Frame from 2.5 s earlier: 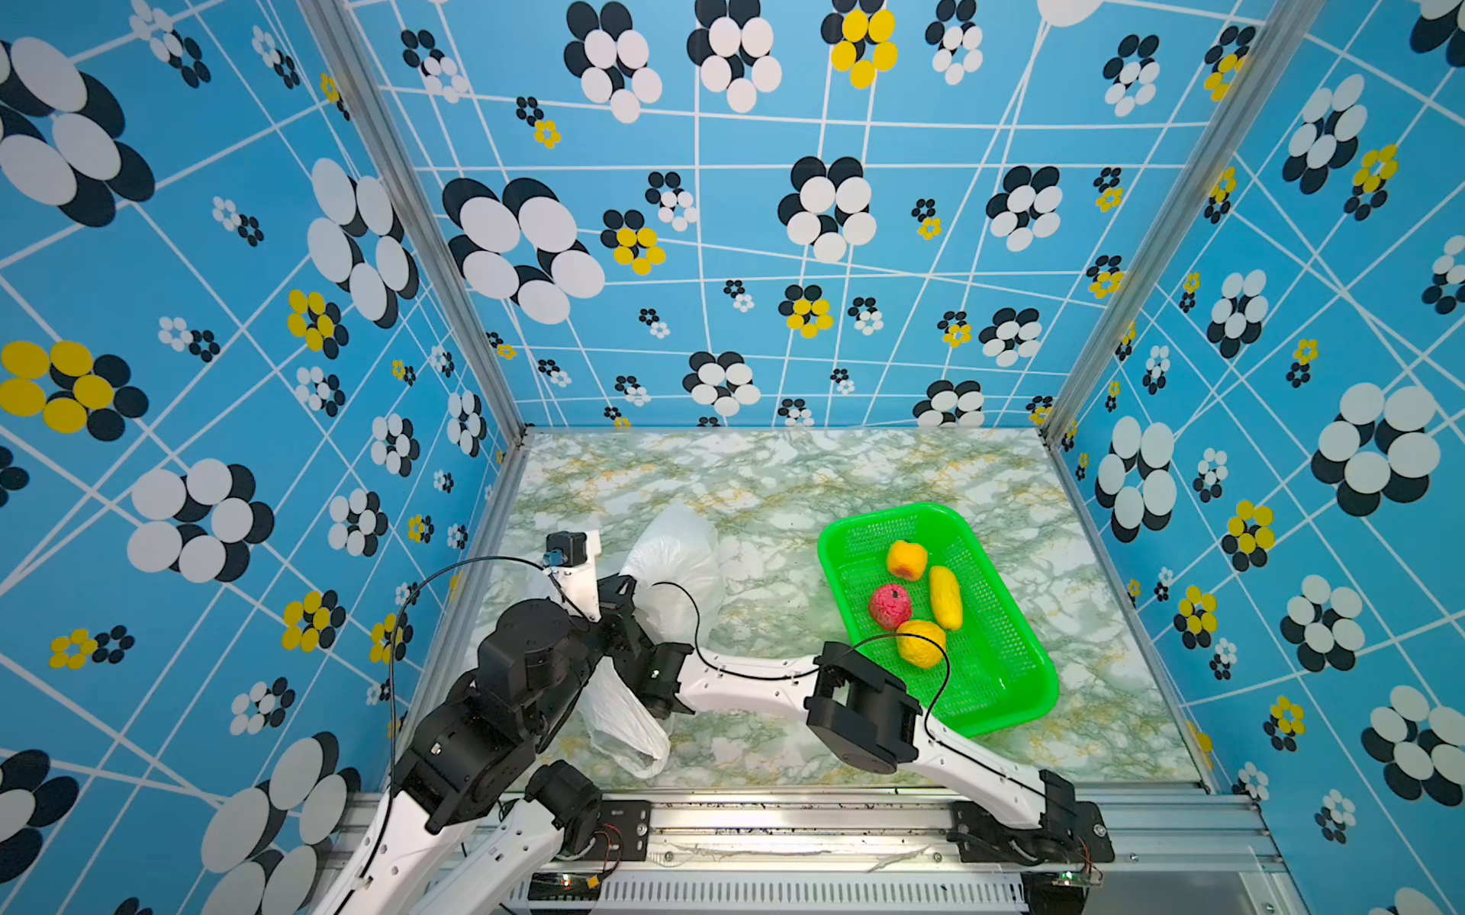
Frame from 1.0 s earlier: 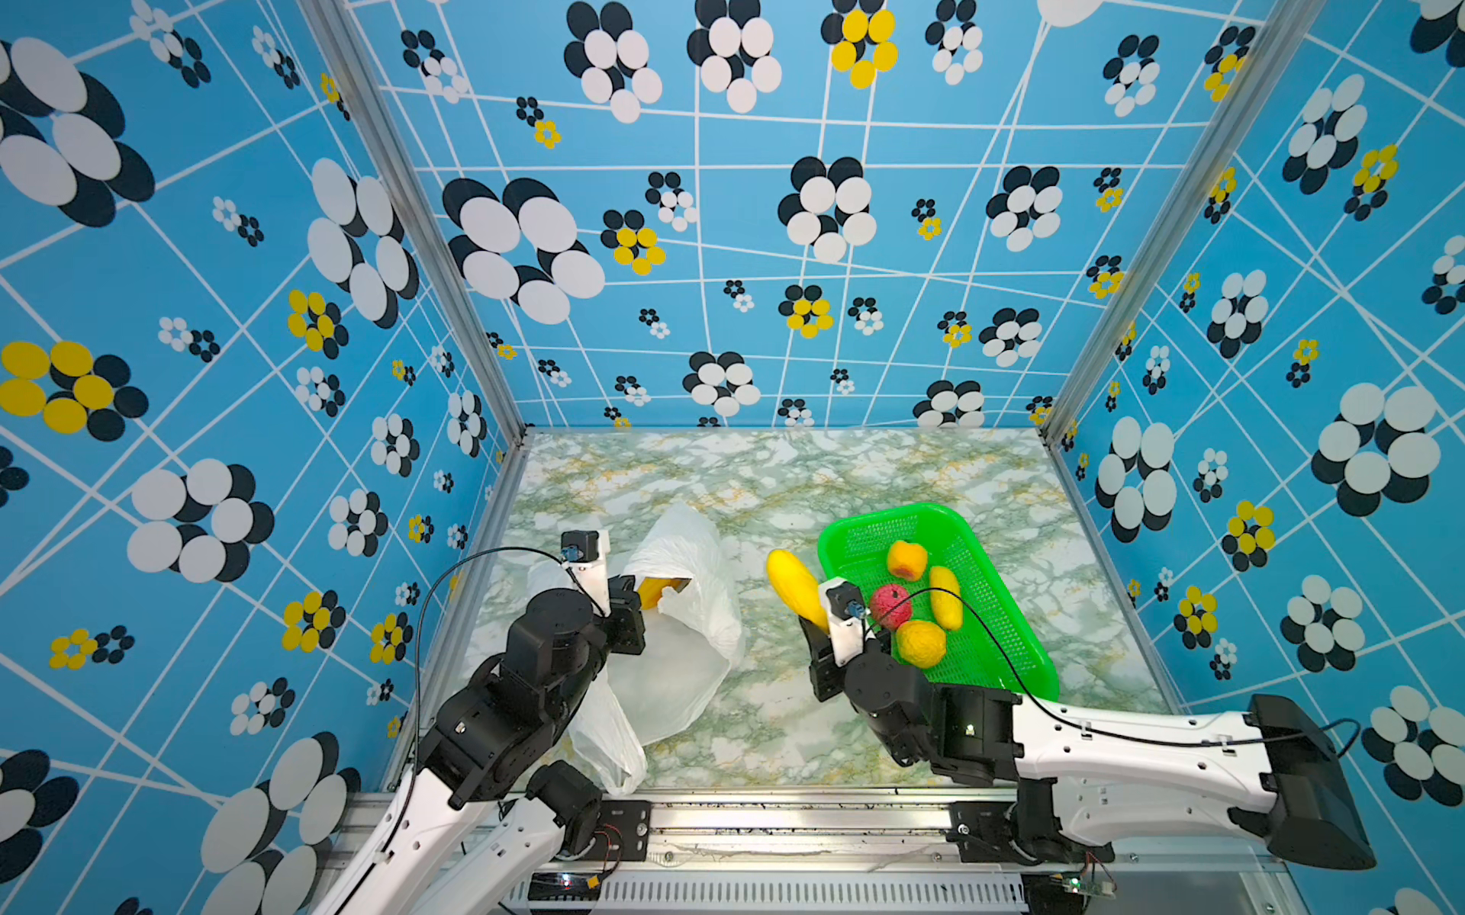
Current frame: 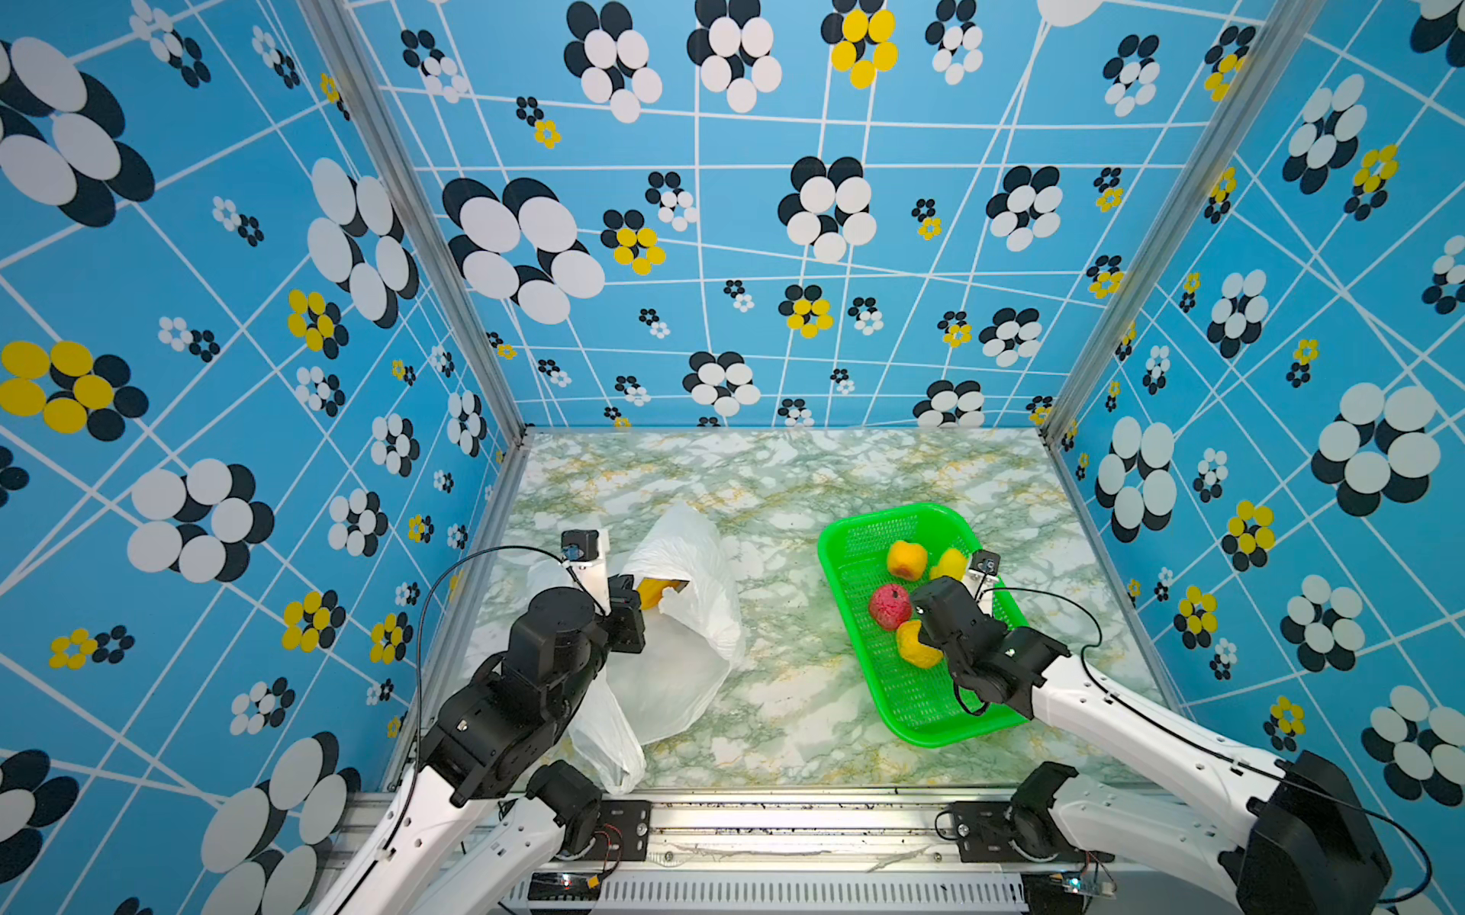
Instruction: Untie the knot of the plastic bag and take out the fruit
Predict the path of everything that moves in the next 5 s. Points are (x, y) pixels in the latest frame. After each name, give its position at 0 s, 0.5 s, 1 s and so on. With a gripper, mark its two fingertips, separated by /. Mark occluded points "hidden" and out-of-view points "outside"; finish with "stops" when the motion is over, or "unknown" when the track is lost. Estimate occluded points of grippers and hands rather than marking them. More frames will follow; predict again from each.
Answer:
large yellow mango: (945, 583) (955, 629) stops
robot's right gripper: (944, 606)/(962, 612) (944, 638)/(982, 658) (933, 617)/(978, 636) (780, 667)/(811, 646) (674, 715)/(701, 686) (642, 650)/(661, 637) (665, 633)/(704, 617) (670, 614)/(713, 602) (681, 593)/(716, 588) (690, 594)/(709, 590) (673, 642)/(692, 632)

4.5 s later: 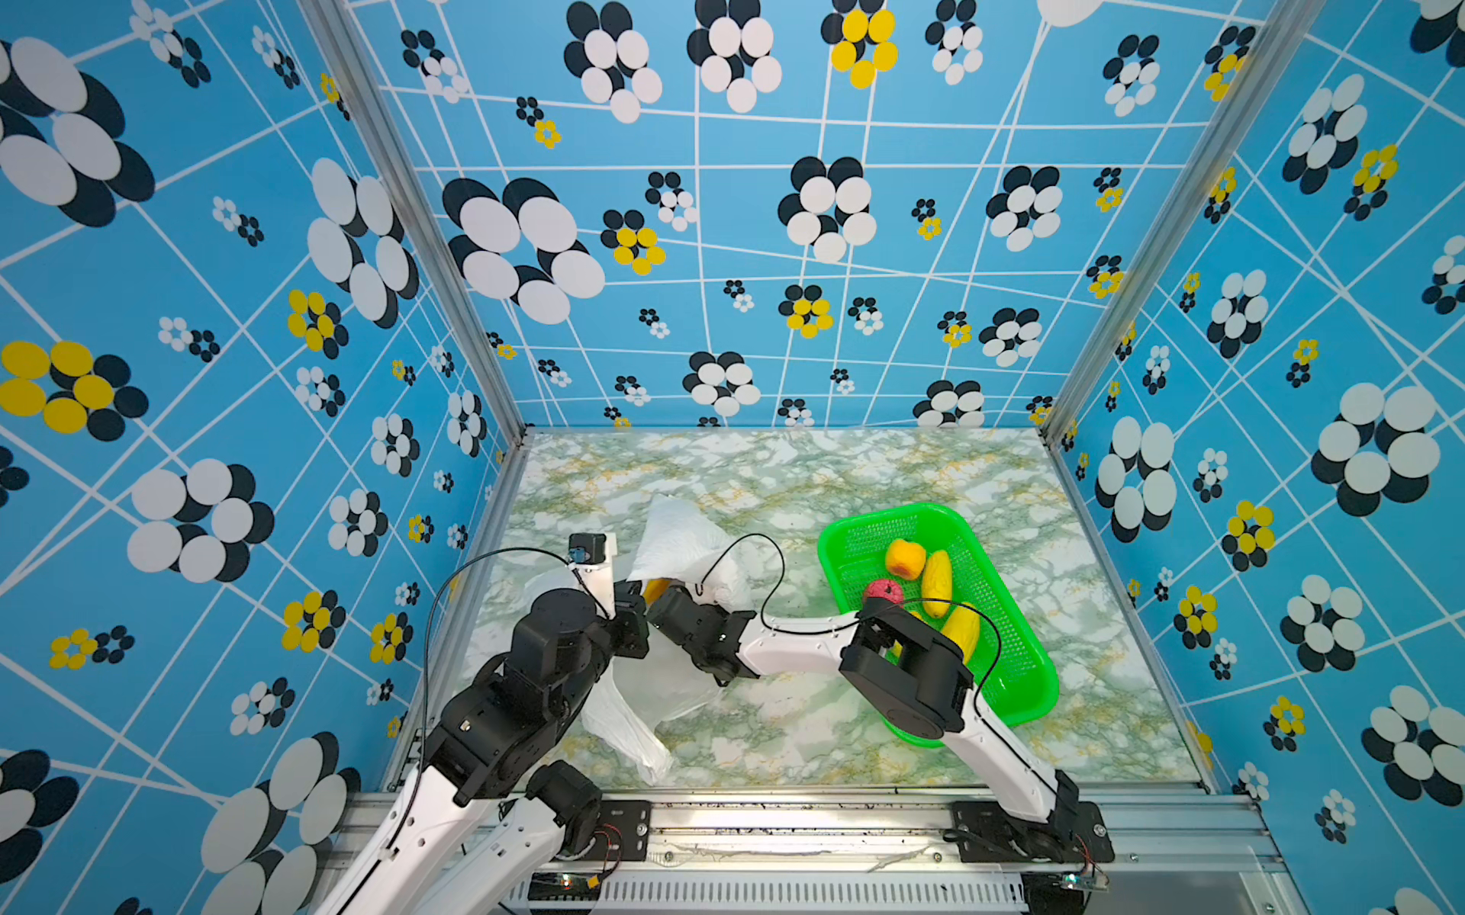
green-orange papaya: (657, 597) (666, 604) (673, 654) (772, 614) (866, 598) (920, 622) hidden (925, 654) hidden (927, 657) (927, 657)
robot's right gripper: (690, 594)/(709, 590) (673, 642)/(692, 632) (679, 681)/(697, 667) (767, 645)/(787, 633) (892, 599)/(914, 598) (928, 618)/(950, 623) (919, 625)/(943, 633) (913, 625)/(950, 639) (886, 619)/(914, 622) (767, 682)/(791, 663) (670, 725)/(689, 705)

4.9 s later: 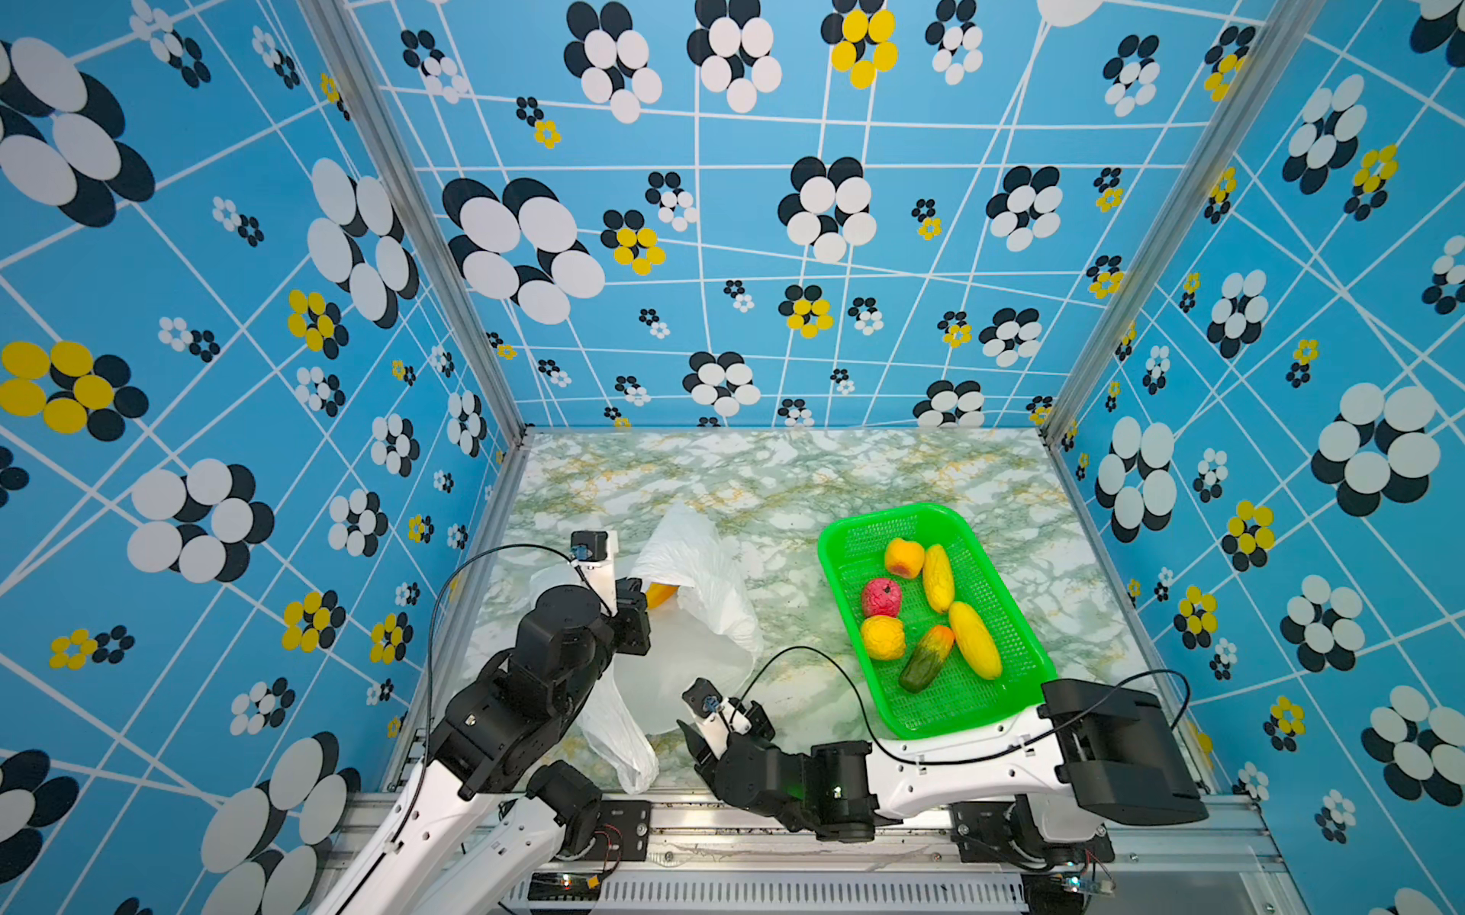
orange mango: (659, 592) (659, 592) (659, 592) (659, 592) (659, 592) hidden hidden hidden (673, 631) (698, 634) (798, 610)
robot's right gripper: (679, 723)/(699, 701) (677, 684)/(692, 675) (672, 654)/(695, 648) (629, 628)/(667, 623) (633, 593)/(688, 592) (632, 568)/(685, 573) (646, 576)/(689, 579) (674, 587)/(700, 588) (673, 618)/(695, 613) (682, 673)/(701, 658) (780, 633)/(801, 622)

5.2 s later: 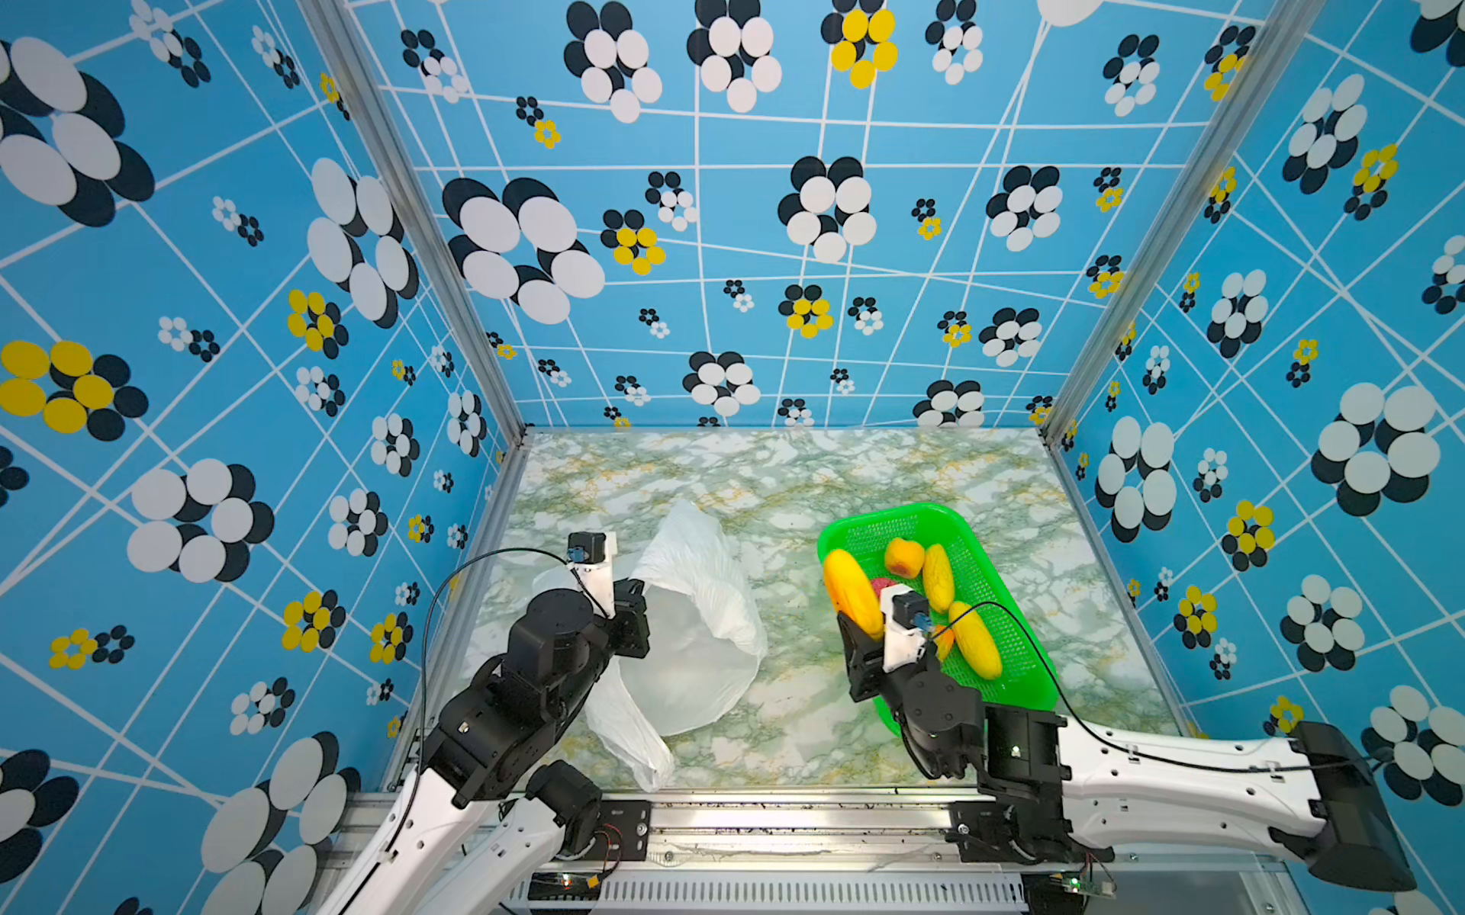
orange mango: (854, 592) (959, 588) (945, 602) (926, 611) (911, 613) stops
robot's right gripper: (841, 615)/(863, 609) (941, 604)/(967, 609) (934, 622)/(957, 628) (919, 634)/(943, 640) (892, 631)/(934, 638) (895, 614)/(942, 625) (849, 636)/(892, 624) (736, 687)/(759, 664) (665, 724)/(681, 701) (647, 711)/(663, 693) (647, 705)/(662, 689)

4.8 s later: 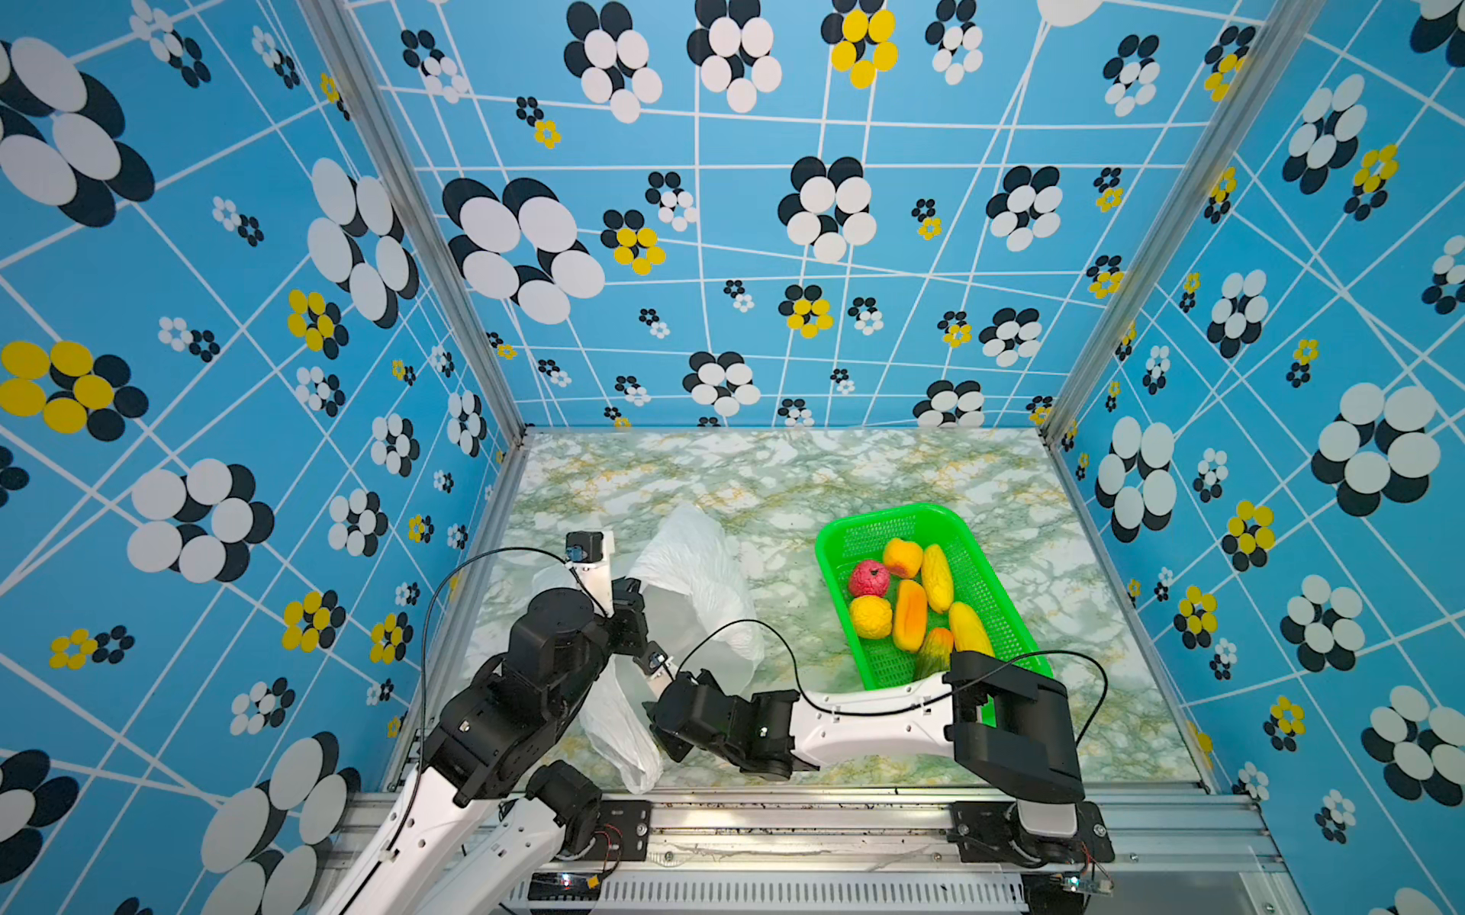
round green fruit: hidden hidden hidden hidden hidden hidden (684, 652) (735, 645) (813, 620) hidden hidden
robot's right gripper: (645, 706)/(661, 689) (634, 695)/(656, 675) (607, 665)/(650, 634) (593, 603)/(645, 581) (608, 583)/(649, 567) (632, 608)/(661, 592) (647, 638)/(679, 617) (717, 649)/(752, 628) (819, 596)/(857, 587) (919, 592)/(957, 598) (918, 619)/(954, 628)

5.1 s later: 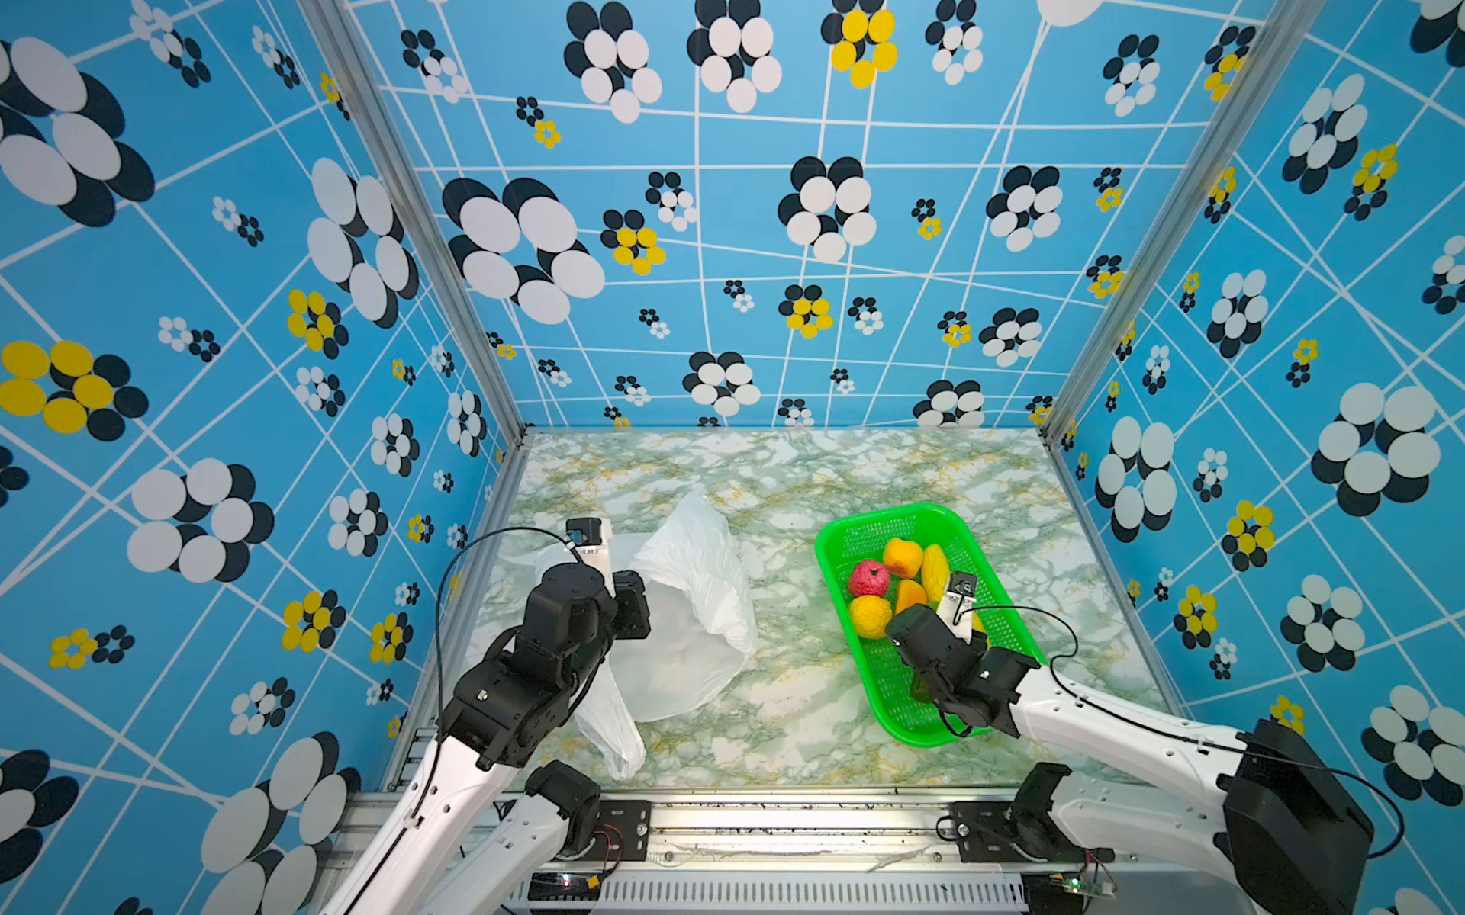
white plastic bag: (664, 618) (664, 618) (665, 614) (665, 589) (665, 541) (673, 522) stops
green plastic basket: (932, 622) (932, 622) (932, 622) (932, 622) (932, 622) (932, 622) (932, 622) (932, 622) (931, 623) (919, 626) (872, 634)
large yellow mango: (971, 640) hidden hidden (971, 640) hidden (971, 640) (971, 640) (971, 640) (970, 641) (958, 644) (913, 647)
green-orange papaya: (932, 663) (933, 665) (938, 669) (941, 670) (941, 670) (941, 670) (941, 670) (941, 670) (941, 670) (929, 671) (888, 677)
orange mango: (909, 613) (909, 613) (909, 613) (909, 613) (909, 613) (909, 613) (909, 613) (909, 613) (908, 613) (896, 615) (852, 622)
round green fruit: hidden hidden hidden (909, 691) (911, 691) (911, 691) (911, 691) (911, 691) (911, 691) (899, 694) (856, 698)
red apple: (870, 581) (870, 581) (870, 581) (870, 581) (870, 581) (870, 581) (870, 581) (870, 581) (870, 581) (857, 583) (810, 590)
round yellow-orange citrus: (870, 615) (870, 615) (870, 615) (870, 615) (870, 615) (870, 615) (870, 615) (870, 615) (870, 615) (858, 618) (813, 629)
small yellow mango: (936, 576) (936, 576) (936, 576) (936, 576) hidden hidden (936, 576) (936, 576) (936, 577) (924, 580) (879, 583)
small orange pepper-like fruit: (902, 558) (902, 558) (902, 558) (902, 558) (902, 558) (902, 558) (902, 558) (902, 558) (902, 558) (889, 559) (842, 565)
robot's left gripper: (637, 573)/(637, 573) (637, 573)/(637, 573) (641, 573)/(641, 573) (646, 494)/(646, 494) (648, 431)/(648, 431) (665, 445)/(665, 445) (618, 448)/(676, 439) (487, 563)/(551, 528) (481, 634)/(534, 590) (478, 626)/(530, 582) (493, 621)/(544, 581)
robot's right gripper: (916, 619)/(957, 630) (915, 611)/(966, 628) (929, 612)/(971, 625) (913, 589)/(975, 604) (872, 560)/(931, 566) (868, 553)/(926, 556) (911, 501)/(975, 509) (994, 512)/(1059, 537) (1049, 578)/(1104, 619) (1005, 585)/(1051, 628) (947, 592)/(990, 631)

